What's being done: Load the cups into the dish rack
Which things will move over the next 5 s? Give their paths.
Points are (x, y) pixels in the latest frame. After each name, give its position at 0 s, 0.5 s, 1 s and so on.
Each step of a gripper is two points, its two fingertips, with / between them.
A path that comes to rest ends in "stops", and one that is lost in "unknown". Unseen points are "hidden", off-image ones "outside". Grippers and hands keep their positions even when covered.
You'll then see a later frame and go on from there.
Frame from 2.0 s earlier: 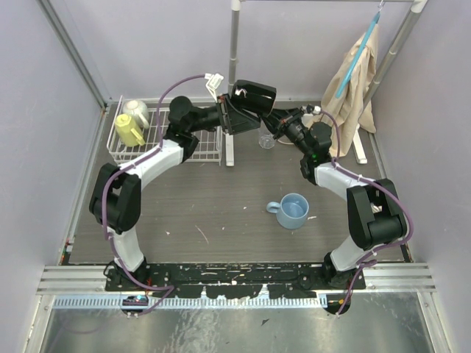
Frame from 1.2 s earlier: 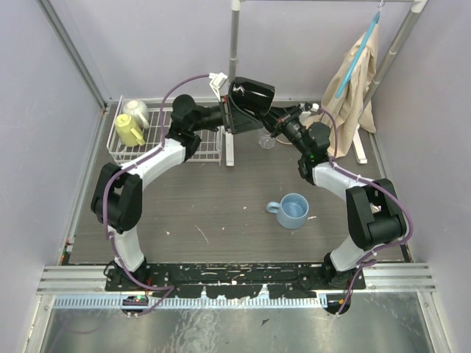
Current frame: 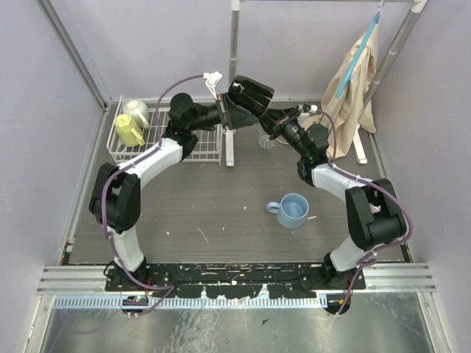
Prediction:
black mug: (250, 96) (239, 98) (226, 101) (199, 99) (177, 101) (165, 103) (162, 106) stops
robot's left gripper: (259, 119)/(259, 120) (256, 131)/(257, 131) (236, 123)/(237, 123) (207, 122)/(209, 122) (180, 114)/(183, 113) (166, 113)/(169, 112) (165, 119)/(167, 118) (167, 121)/(169, 119) (165, 122)/(168, 120) (165, 125)/(168, 123) (160, 128)/(173, 121)
robot's right gripper: (252, 109)/(252, 110) (244, 111)/(241, 121) (244, 112)/(241, 123) (248, 124)/(246, 135) (251, 127)/(250, 138) (263, 125)/(262, 135) (268, 122)/(268, 132) stops

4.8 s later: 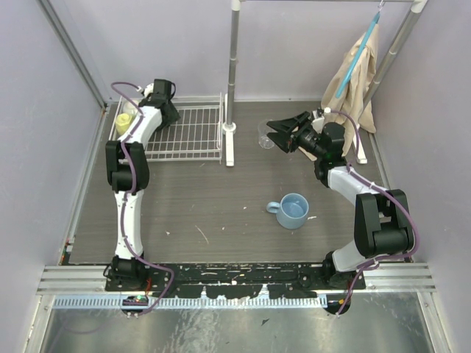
light blue mug: (291, 210) (291, 210) (291, 210) (291, 210) (291, 210) (291, 210) (292, 210) (293, 209) (297, 205) (298, 199) (298, 192)
robot's left gripper: (161, 127)/(173, 120) (158, 129)/(172, 120) (158, 122)/(174, 112) (163, 110)/(179, 101) (171, 110)/(186, 103) (176, 108)/(194, 101) (180, 103)/(199, 102) (187, 99)/(203, 100) (188, 100)/(204, 102) (189, 105)/(205, 106) (195, 110)/(208, 107)
robot's right gripper: (268, 123)/(268, 133) (266, 120)/(269, 132) (273, 138)/(282, 148) (282, 153)/(295, 170) (295, 175)/(303, 194) (297, 197)/(300, 210) (296, 189)/(298, 204) (294, 187)/(295, 197) (295, 188)/(297, 195) (296, 192)/(296, 192) (293, 179)/(294, 180)

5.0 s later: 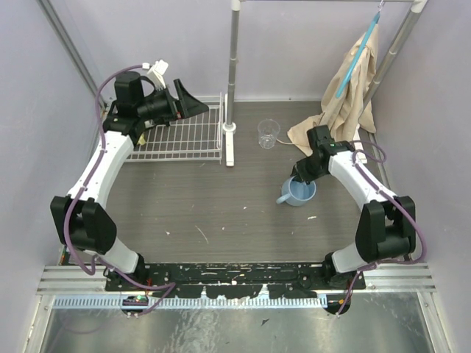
light blue mug: (298, 191) (285, 170) (268, 131) (266, 118) (264, 115) (263, 115) (262, 114) (261, 114) (258, 115) (252, 118) (226, 115)
robot's left gripper: (195, 110)/(208, 107) (207, 133)/(216, 125) (224, 149)/(231, 138) (243, 148)/(249, 134) (259, 139)/(263, 127) (259, 137)/(263, 128) (262, 135)/(265, 126) (262, 132)/(264, 127) (262, 133)/(262, 130) (257, 136)/(258, 133) (230, 133)/(232, 130)
robot's right gripper: (293, 177)/(294, 179) (284, 160)/(285, 161) (274, 124)/(274, 125) (274, 110)/(274, 111) (272, 110)/(272, 111) (271, 111)/(271, 112) (268, 111)/(268, 112) (269, 109)/(268, 110) (267, 108)/(267, 110) (260, 112)/(258, 120) (260, 117)/(259, 128)

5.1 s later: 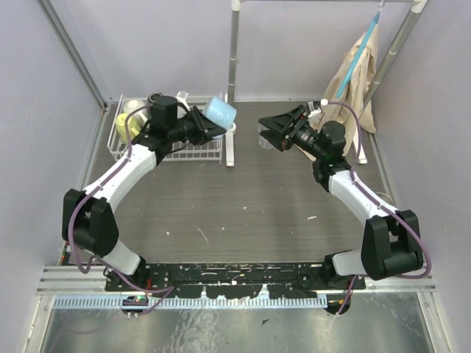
light blue mug: (219, 115) (184, 116) (164, 113) (157, 113) (157, 122) (157, 126) (156, 130) (157, 132) (158, 132) (158, 132) hidden
robot's left gripper: (223, 133)/(225, 131) (188, 131)/(192, 129) (173, 126)/(177, 124) (165, 129)/(169, 127) (164, 139)/(168, 137) (168, 139)/(171, 136) (165, 141)/(168, 139) (166, 144)/(169, 142) (165, 146)/(170, 141) (162, 143)/(174, 133) (156, 143)/(172, 130)
robot's right gripper: (260, 120)/(261, 132) (264, 129)/(271, 141) (273, 127)/(281, 140) (277, 127)/(285, 140) (277, 128)/(284, 142) (277, 132)/(284, 145) (276, 134)/(284, 147) (276, 135)/(283, 148) (275, 139)/(283, 153) (276, 138)/(286, 151) (274, 146)/(286, 157)

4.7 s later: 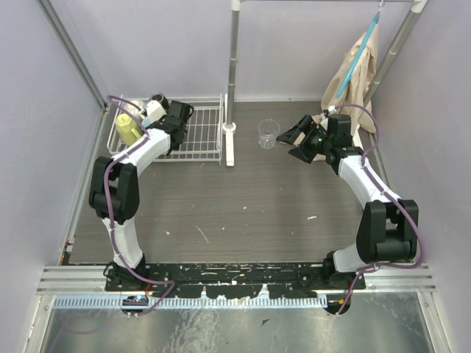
clear glass cup: (268, 134) (268, 134) (268, 134) (268, 134) (266, 132) (257, 138) (241, 123) (234, 117) (231, 118) (226, 121) (224, 122)
robot's left gripper: (159, 144)/(173, 132) (152, 139)/(169, 126) (153, 122)/(175, 111) (165, 115)/(188, 106) (164, 119)/(186, 109) (177, 126)/(197, 116) (197, 138)/(207, 123) (209, 135)/(213, 116) (219, 128)/(218, 107) (222, 131)/(221, 110) (222, 130)/(221, 111)
robot's right gripper: (278, 139)/(289, 151) (270, 144)/(281, 155) (275, 122)/(282, 132) (273, 131)/(279, 139) (268, 136)/(273, 142) (268, 144)/(268, 144) (249, 133)/(249, 133) (242, 126)/(242, 127) (239, 129)/(239, 129) (236, 130)/(236, 131) (234, 132)/(234, 133)

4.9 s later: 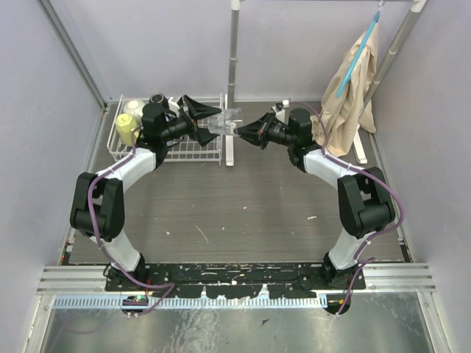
clear glass cup: (224, 122) (224, 122) (215, 112) (204, 112) (193, 113) (187, 113) (186, 115) stops
robot's left gripper: (222, 131)/(221, 110) (222, 127)/(221, 112) (213, 117)/(216, 103) (193, 112)/(205, 100) (180, 108)/(195, 100) (180, 111)/(196, 106) (173, 110)/(190, 107) (172, 112)/(189, 109) (174, 116)/(190, 114) (174, 115)/(192, 112) (174, 112)/(195, 109)
robot's right gripper: (234, 132)/(234, 132) (233, 131)/(234, 134) (240, 130)/(244, 144) (252, 135)/(259, 148) (261, 139)/(268, 152) (272, 139)/(279, 152) (278, 139)/(285, 153) (279, 140)/(286, 154) stops

